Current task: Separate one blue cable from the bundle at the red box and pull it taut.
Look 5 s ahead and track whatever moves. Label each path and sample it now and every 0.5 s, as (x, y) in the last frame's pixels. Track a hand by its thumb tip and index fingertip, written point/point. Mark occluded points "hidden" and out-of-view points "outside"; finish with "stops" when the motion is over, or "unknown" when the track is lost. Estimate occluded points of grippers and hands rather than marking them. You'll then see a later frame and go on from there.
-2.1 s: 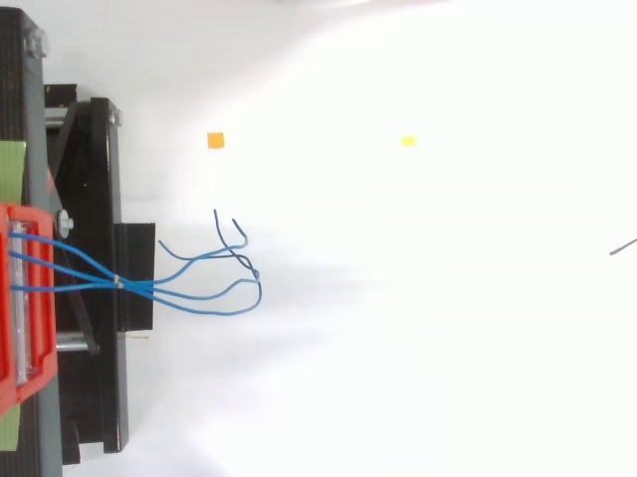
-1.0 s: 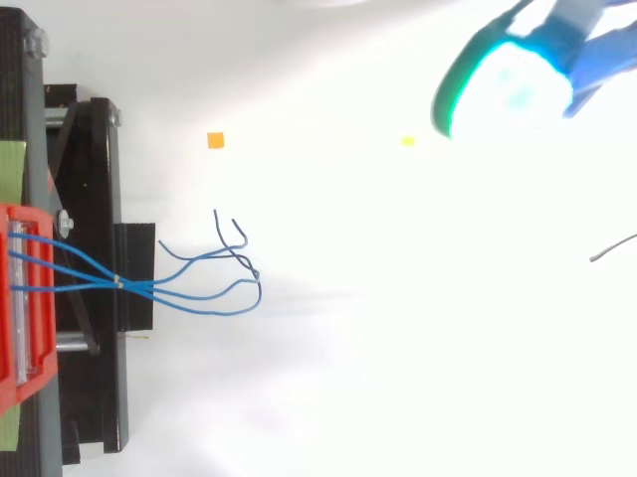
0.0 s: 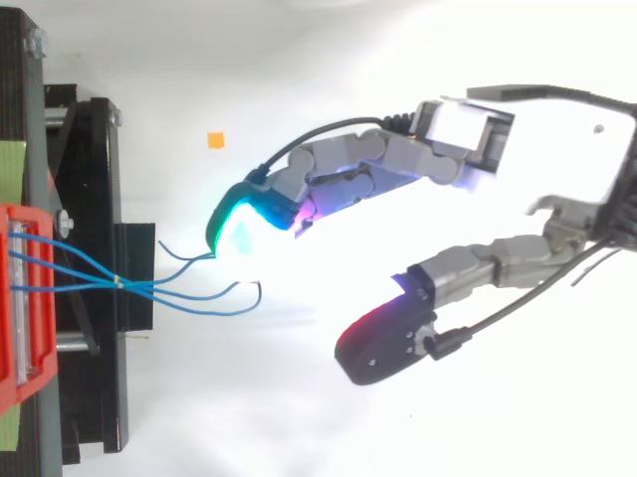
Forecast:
blue cable: (139, 274) (139, 274) (139, 274) (139, 276) (139, 278) (144, 283) (168, 298) (176, 304) (173, 297) (167, 294) (160, 300)
blue cable: (166, 278) (166, 278) (166, 278) (166, 280) (166, 285) (167, 291) (177, 314) (187, 321) stops
blue cable: (155, 275) (155, 275) (155, 275) (155, 277) (155, 281) (157, 288) (170, 311) (182, 315) (181, 308) stops
small beige cable tie: (118, 282) (118, 282) (118, 283) (118, 287) (118, 289) (119, 293) (127, 311) (145, 317) (151, 312) (154, 312) (159, 319)
robot hand with glowing fingertips: (330, 348)/(229, 277) (302, 264)/(206, 189) (241, 292)/(167, 225) (189, 360)/(117, 295) (168, 366)/(99, 315) (160, 355)/(99, 314) (155, 372)/(111, 336) (156, 367)/(136, 344) (151, 348)/(144, 341) (150, 342)/(147, 342) (155, 350)/(151, 348)

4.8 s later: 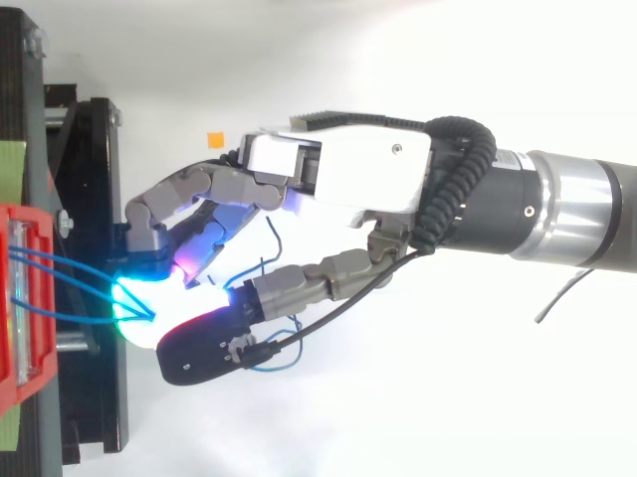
blue cable: (163, 297) (156, 305) (149, 314) (148, 316) (152, 313) (163, 308) (167, 305) (164, 303) stops
blue cable: (183, 316) (184, 319) (185, 323) (185, 321) (184, 316) (181, 309) (177, 304) (175, 301) (173, 296) stops
blue cable: (178, 309) (179, 312) (181, 316) (181, 313) (182, 307) (176, 300) (171, 296) (169, 294) stops
small beige cable tie: (157, 317) (161, 322) (166, 328) (169, 328) (171, 324) (175, 322) (178, 323) (176, 321) (173, 317) stops
robot hand with glowing fingertips: (153, 346)/(149, 347) (157, 355)/(153, 349) (162, 365)/(156, 352) (165, 368)/(160, 351) (169, 366)/(164, 349) (173, 365)/(168, 344) (178, 368)/(170, 342) (177, 365)/(168, 340) (172, 358)/(165, 337) (169, 355)/(162, 334) (175, 364)/(163, 337)

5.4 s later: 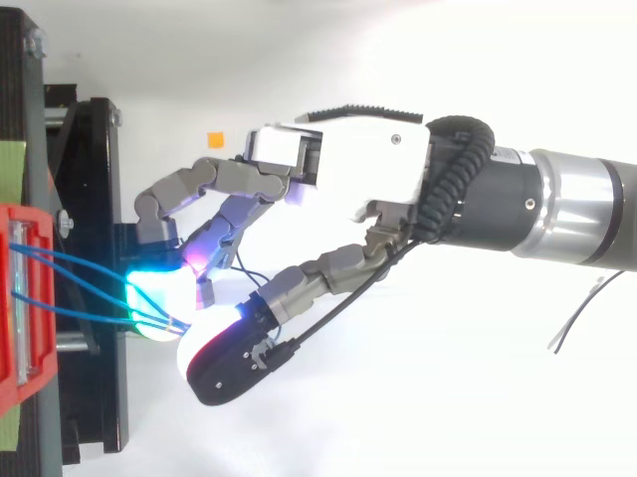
blue cable: (164, 302) (164, 303) (163, 304) (165, 307) (167, 310) (165, 317) (159, 322) (161, 315) (155, 311) (149, 307) (145, 303)
blue cable: (171, 299) (171, 302) (171, 305) (173, 306) (176, 306) (181, 313) (177, 320) (177, 320) (175, 317) (173, 314) (172, 311)
blue cable: (164, 295) (164, 297) (164, 300) (167, 301) (170, 302) (176, 305) (171, 312) (170, 313) (168, 307) (165, 302) (163, 297)
small beige cable tie: (169, 324) (166, 324) (163, 323) (165, 324) (168, 325) (167, 324) (172, 334) (172, 337) (166, 328) (161, 319) (157, 313)
robot hand with glowing fingertips: (180, 371)/(163, 340) (180, 373)/(164, 342) (180, 376)/(164, 344) (177, 372)/(165, 345) (172, 366)/(166, 346) (163, 354)/(169, 344) (170, 367)/(169, 347) (187, 396)/(169, 350) (176, 379)/(165, 346) (165, 363)/(161, 341) (157, 351)/(158, 338)

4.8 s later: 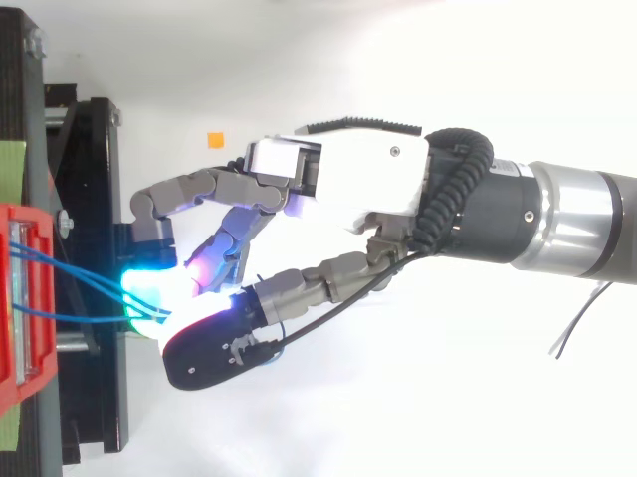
blue cable: (145, 304) (145, 301) (145, 302) (147, 305) (149, 308) (154, 307) (162, 303) (175, 309) (172, 309) stops
blue cable: (172, 312) (172, 310) (173, 311) (175, 315) (176, 319) (179, 323) (183, 327) (183, 324) (180, 322) (176, 318) (174, 319)
blue cable: (163, 298) (163, 296) (164, 297) (165, 299) (167, 302) (171, 303) (178, 304) (178, 304) (176, 303) (170, 301) (169, 301)
small beige cable tie: (157, 314) (157, 311) (156, 312) (157, 316) (157, 320) (154, 318) (149, 312) (150, 316) (150, 317) (149, 321) (151, 325)
robot hand with glowing fingertips: (158, 353)/(158, 339) (156, 349)/(158, 337) (157, 351)/(160, 339) (159, 357)/(164, 344) (161, 363)/(168, 349) (159, 359)/(170, 351) (153, 348)/(172, 351) (172, 379)/(173, 352) (167, 373)/(171, 352) (171, 378)/(166, 353) (184, 388)/(165, 353)

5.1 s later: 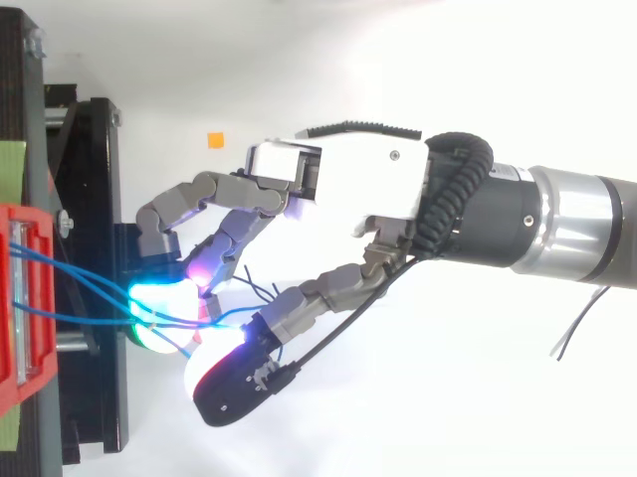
blue cable: (171, 313) (171, 311) (171, 310) (170, 307) (166, 303) (164, 301) (166, 305) (169, 304) (174, 304) (185, 305) (187, 308)
blue cable: (174, 319) (175, 318) (176, 317) (176, 315) (176, 311) (176, 309) (177, 312) (178, 308) (177, 312) (174, 328) (171, 337)
blue cable: (169, 301) (163, 305) (158, 309) (148, 311) (132, 310) (120, 309) (124, 311) (124, 311) (120, 315) (109, 325) (103, 330)
small beige cable tie: (151, 326) (156, 334) (161, 343) (164, 348) hidden hidden (167, 371) hidden hidden (171, 358) (171, 361)
robot hand with glowing fingertips: (187, 391)/(165, 353) (187, 391)/(172, 353) (186, 391)/(178, 354) (181, 383)/(182, 353) (168, 365)/(182, 353) (160, 355)/(182, 352) (168, 377)/(180, 354) (158, 354)/(180, 353) (158, 352)/(179, 352) (172, 379)/(177, 354) (178, 391)/(177, 356)

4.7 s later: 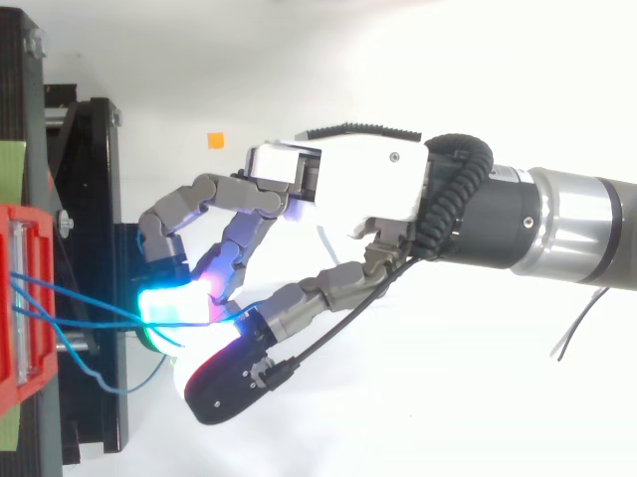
blue cable: (189, 306) (186, 309) (183, 312) (184, 312) (187, 311) (186, 312) (188, 314) (190, 313) (192, 310) (207, 301) (221, 291)
blue cable: (173, 335) (169, 338) (166, 341) (168, 349) (174, 360) (171, 360) (169, 362) (167, 364) (164, 365) (161, 349) (158, 334)
blue cable: (105, 329) (102, 331) (100, 334) (99, 335) (100, 335) (102, 327) (103, 330) (103, 329) (102, 327) (109, 318) (116, 309)
small beige cable tie: (171, 358) (170, 363) (170, 369) (166, 374) (159, 379) (157, 381) (153, 383) (152, 384) (152, 385) (156, 373) (160, 361)
robot hand with glowing fingertips: (177, 390)/(176, 355) (179, 392)/(177, 356) (181, 395)/(178, 357) (180, 391)/(174, 359) (177, 382)/(167, 362) (187, 408)/(180, 360) (173, 374)/(178, 361) (166, 365)/(176, 360) (162, 367)/(175, 359) (187, 353)/(204, 346) (212, 339)/(233, 333)

